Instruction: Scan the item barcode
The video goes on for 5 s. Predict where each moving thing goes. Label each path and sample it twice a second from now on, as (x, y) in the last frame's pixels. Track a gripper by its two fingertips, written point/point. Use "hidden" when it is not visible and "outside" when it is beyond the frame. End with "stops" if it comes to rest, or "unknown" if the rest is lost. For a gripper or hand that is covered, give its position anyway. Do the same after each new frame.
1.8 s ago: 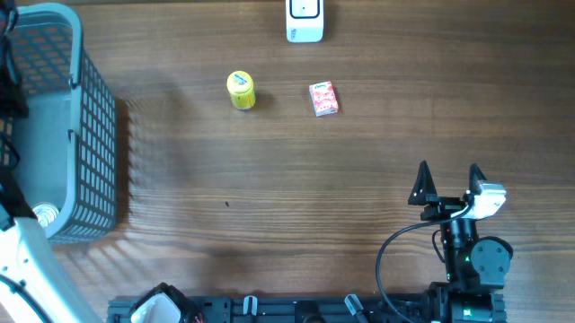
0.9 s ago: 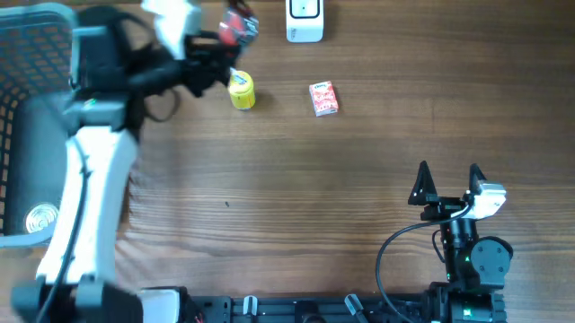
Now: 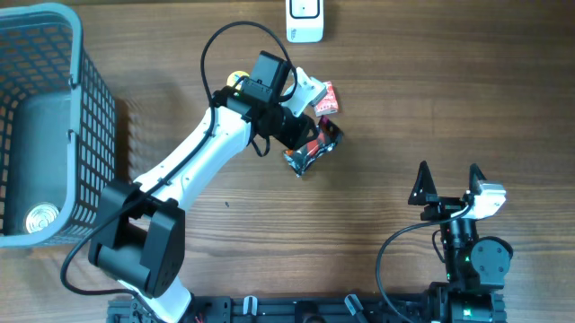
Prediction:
robot's left gripper: (305, 129)/(315, 135) (301, 135)/(312, 143) (294, 130)/(316, 145) (290, 50)/(330, 84) outside outside outside (15, 219)/(54, 183) outside/(31, 202) (7, 225)/(47, 191) (12, 210)/(61, 196)

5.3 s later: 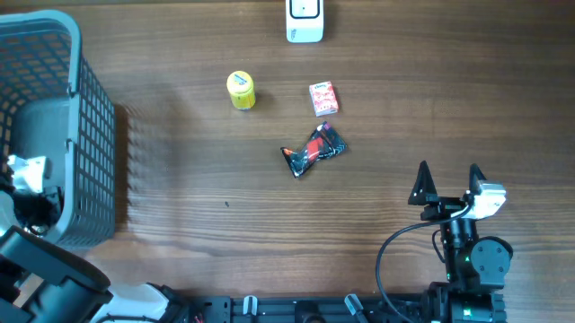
grey plastic basket: (41, 132) (41, 134) (40, 136) (39, 139) (38, 142) (38, 143) (37, 147) stops
robot's left gripper: (39, 217)/(81, 209) (17, 225)/(68, 215) (7, 251)/(54, 225) (18, 252)/(59, 222) (33, 236)/(64, 210) (40, 245)/(72, 211) (33, 261)/(62, 221) (37, 260)/(62, 218) (44, 256)/(67, 218) (48, 253)/(66, 224) (46, 252)/(63, 224)

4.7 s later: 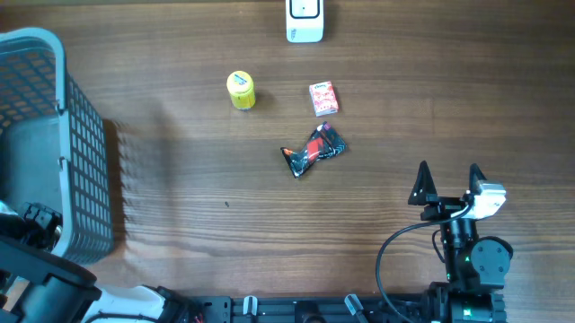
tin can with green label: (47, 228) (47, 228) (43, 208) (40, 188) (33, 164) (13, 129) (4, 100) (18, 59) (43, 32) (102, 11) (185, 18)
robot's left gripper: (48, 252)/(65, 225) (45, 251)/(62, 223) (41, 218)/(61, 193) (25, 185)/(47, 161) (18, 177)/(40, 152) outside/(11, 116) outside/(6, 87) (3, 78)/(30, 55) (35, 48)/(65, 30) (94, 22)/(127, 11) (177, 31)/(209, 28)

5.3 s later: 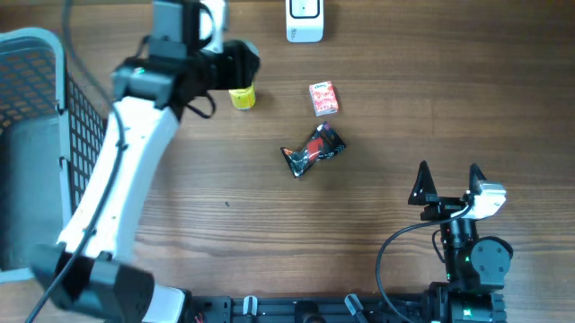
tin can with green label: (241, 57) (257, 108) (271, 130) (285, 142) (307, 146) (324, 141) (333, 136) (335, 135) (334, 133) (321, 116) (298, 84)
robot's left gripper: (225, 64)/(255, 63) (247, 113)/(276, 118) (255, 123)/(280, 136) (267, 134)/(288, 150) (296, 138)/(311, 156) (314, 134)/(322, 154) (327, 127)/(331, 148) (328, 127)/(332, 148) (329, 124)/(332, 146) (311, 108)/(323, 130) (282, 69)/(303, 91)

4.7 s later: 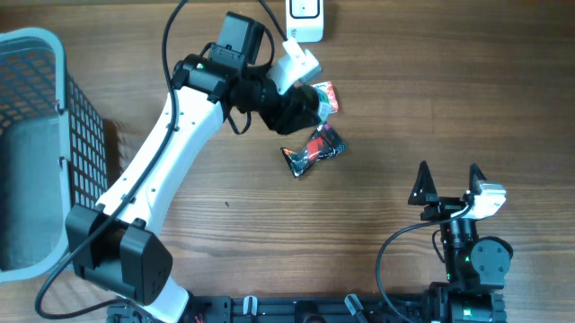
tin can with green label: (313, 105) (287, 70) (282, 52) hidden hidden hidden (287, 88) (290, 105) (323, 126) (337, 129) (342, 128)
robot's left gripper: (299, 95)/(315, 117) (272, 57)/(295, 78) (265, 33)/(289, 52) (265, 14)/(291, 34) (263, 10)/(287, 32) (272, 52)/(297, 68) (274, 82)/(299, 92) (280, 104)/(303, 116) (316, 121)/(331, 134) (334, 122)/(342, 136) (336, 122)/(343, 136)

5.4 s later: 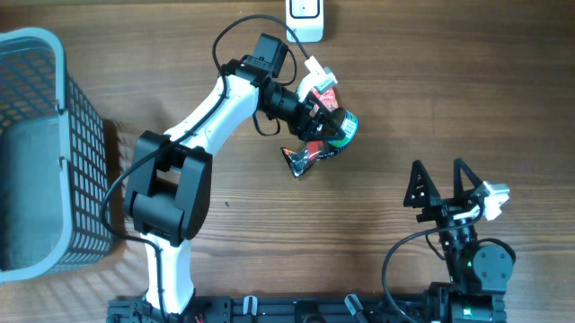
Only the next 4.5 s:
tin can with green label: (342, 127) (338, 122) (326, 115) (310, 116) (304, 110) (335, 128) (345, 134) stops
robot's left gripper: (336, 121)/(344, 135) (333, 115)/(340, 129) (320, 108)/(328, 121) (301, 108)/(319, 123) (288, 103)/(310, 118) (325, 116)/(345, 137) (328, 108)/(349, 131) (291, 68)/(332, 84) (213, 46)/(266, 34) (181, 47)/(233, 29)
robot's right gripper: (417, 161)/(455, 159) (405, 118)/(433, 135) (369, 102)/(385, 114) (369, 104)/(386, 114) (368, 110)/(386, 121) (378, 115)/(400, 131) (423, 120)/(444, 146) (416, 128)/(443, 145) (363, 136)/(401, 131) (347, 135)/(379, 113)

